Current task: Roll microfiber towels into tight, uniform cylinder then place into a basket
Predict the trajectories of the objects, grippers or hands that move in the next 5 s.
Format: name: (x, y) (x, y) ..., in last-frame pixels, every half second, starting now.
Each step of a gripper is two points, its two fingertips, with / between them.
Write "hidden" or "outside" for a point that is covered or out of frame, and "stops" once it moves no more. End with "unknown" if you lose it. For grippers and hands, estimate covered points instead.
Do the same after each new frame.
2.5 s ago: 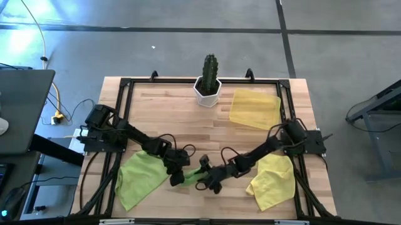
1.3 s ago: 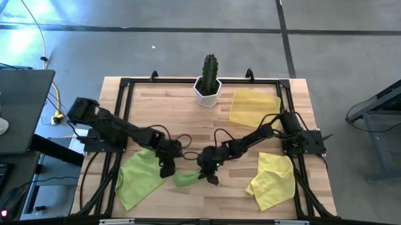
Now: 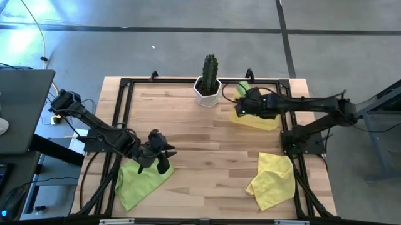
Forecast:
rolled green towel: (246, 94) (246, 97) (249, 103) (247, 105) (251, 104) (253, 103) stops
yellow microfiber towel: (273, 180) (273, 180) (273, 180) (273, 180) (273, 180) (273, 180) (273, 180) (273, 180) (273, 180) (266, 178) (254, 175)
robot's right gripper: (249, 101)/(249, 101) (250, 102)/(250, 102) (251, 104)/(251, 104) (248, 111)/(248, 111) (253, 108)/(253, 108) (255, 106)/(255, 105) (255, 106)/(258, 101) (250, 122)/(253, 119) (262, 160)/(266, 157) (266, 165)/(270, 161) (246, 159)/(250, 155)

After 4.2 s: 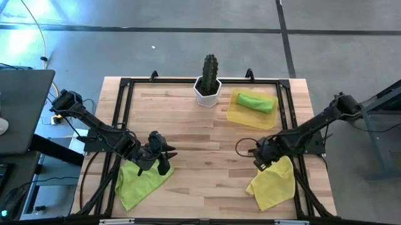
yellow microfiber towel: (273, 180) (261, 177) (250, 174) (242, 169) (240, 167) (240, 167) (236, 165) (214, 163) (205, 161) (204, 160) (205, 158)
robot's left gripper: (176, 150)/(178, 153) (179, 151)/(180, 155) (180, 152)/(181, 155) (187, 157)/(188, 161) (215, 159)/(216, 164) (224, 155)/(225, 159) (212, 153)/(213, 157) (184, 151)/(184, 155) (182, 149)/(182, 153) (182, 149)/(182, 153) (179, 147)/(178, 151)
robot's right gripper: (264, 163)/(268, 160) (267, 165)/(270, 161) (226, 156)/(229, 151) (241, 173)/(243, 168) (245, 181)/(248, 176) (247, 181)/(250, 176) (247, 182)/(250, 176) (232, 179)/(233, 173) (212, 186)/(211, 180) (214, 189)/(212, 183) (225, 178)/(224, 172)

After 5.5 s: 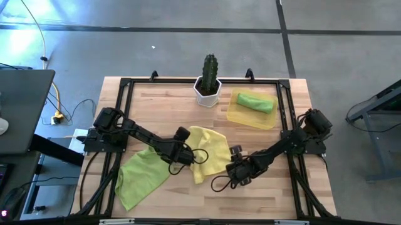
yellow microfiber towel: (208, 153) (204, 153) (203, 153) (197, 167) (195, 171) (196, 174) (201, 181) (201, 180) (202, 179) (202, 176) (202, 174)
robot's left gripper: (180, 139)/(178, 142) (187, 148)/(186, 152) (202, 175)/(202, 179) (188, 201)/(186, 205) (191, 192)/(189, 196) (184, 175)/(183, 179) (183, 166)/(182, 170) (184, 166)/(183, 171) (185, 165)/(184, 169) (188, 165)/(187, 169) (184, 161)/(184, 166)
robot's right gripper: (232, 167)/(231, 161) (233, 168)/(232, 162) (229, 161)/(228, 155) (231, 164)/(230, 158) (214, 165)/(213, 159) (218, 176)/(217, 170) (217, 165)/(217, 159) (218, 158)/(219, 152) (228, 147)/(228, 142) (220, 157)/(221, 151) (222, 159)/(224, 154)

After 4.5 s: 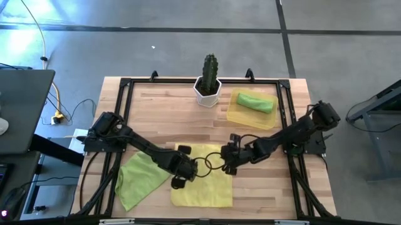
yellow microfiber towel: (202, 176) (202, 174) (204, 161) (212, 154) (214, 154) (214, 154) (214, 154) (215, 154) (213, 155) (212, 156) (209, 157)
robot's left gripper: (188, 165)/(187, 169) (184, 161)/(184, 166) (188, 146)/(188, 150) (183, 157)/(182, 161) (180, 163)/(180, 167) (190, 162)/(189, 166) (184, 172)/(183, 176) (183, 175)/(182, 179) (182, 178)/(181, 182) (183, 176)/(181, 180) (182, 184)/(182, 184)
robot's right gripper: (220, 157)/(221, 151) (222, 159)/(224, 154) (225, 146)/(226, 141) (229, 144)/(230, 139) (228, 162)/(229, 156) (229, 169)/(230, 163) (228, 185)/(228, 178) (233, 191)/(232, 184) (236, 187)/(235, 181) (235, 183)/(235, 183) (234, 182)/(234, 182)

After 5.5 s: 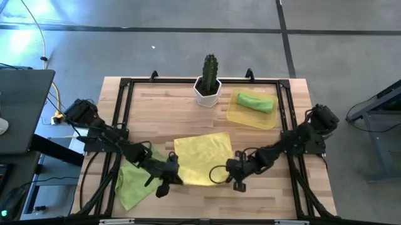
yellow microfiber towel: (204, 159) (202, 154) (203, 150) stops
robot's left gripper: (183, 184)/(183, 184) (180, 160)/(180, 160) (179, 145)/(179, 146) (179, 140)/(179, 140) (179, 142)/(179, 142) (176, 141)/(177, 145) (184, 150)/(186, 156) (182, 155)/(185, 159) (184, 141)/(184, 146) (192, 132)/(193, 136) (200, 157)/(201, 160)
robot's right gripper: (229, 175)/(229, 175) (225, 153)/(225, 153) (223, 139)/(223, 139) (224, 134)/(224, 134) (223, 138)/(224, 133) (224, 143)/(224, 138) (224, 140)/(224, 135) (227, 145)/(226, 140) (228, 165)/(228, 160) (216, 167)/(216, 162) (228, 163)/(226, 158)

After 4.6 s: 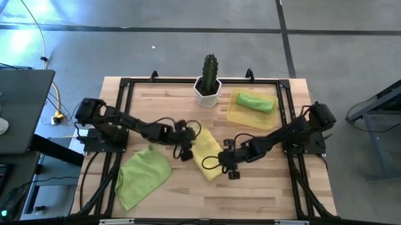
yellow microfiber towel: (205, 152) (203, 151) (200, 147) (197, 142) (197, 142) (197, 142) (197, 142) (197, 142) (197, 142) (195, 145) (192, 148)
robot's left gripper: (195, 139)/(195, 143) (200, 157)/(201, 160) (192, 156)/(192, 160) (193, 151)/(192, 154) (187, 167)/(187, 172) (181, 163)/(179, 170) (186, 160)/(182, 165) (185, 162)/(182, 167) (185, 164)/(182, 170) (184, 167)/(182, 169) (182, 172)/(182, 172)
robot's right gripper: (220, 165)/(220, 160) (228, 163)/(226, 158) (218, 169)/(217, 164) (217, 171)/(215, 166) (220, 164)/(219, 159) (217, 157)/(217, 151) (214, 163)/(212, 158) (213, 168)/(210, 163) (211, 169)/(208, 164) (211, 167)/(211, 167) (210, 169)/(210, 169)

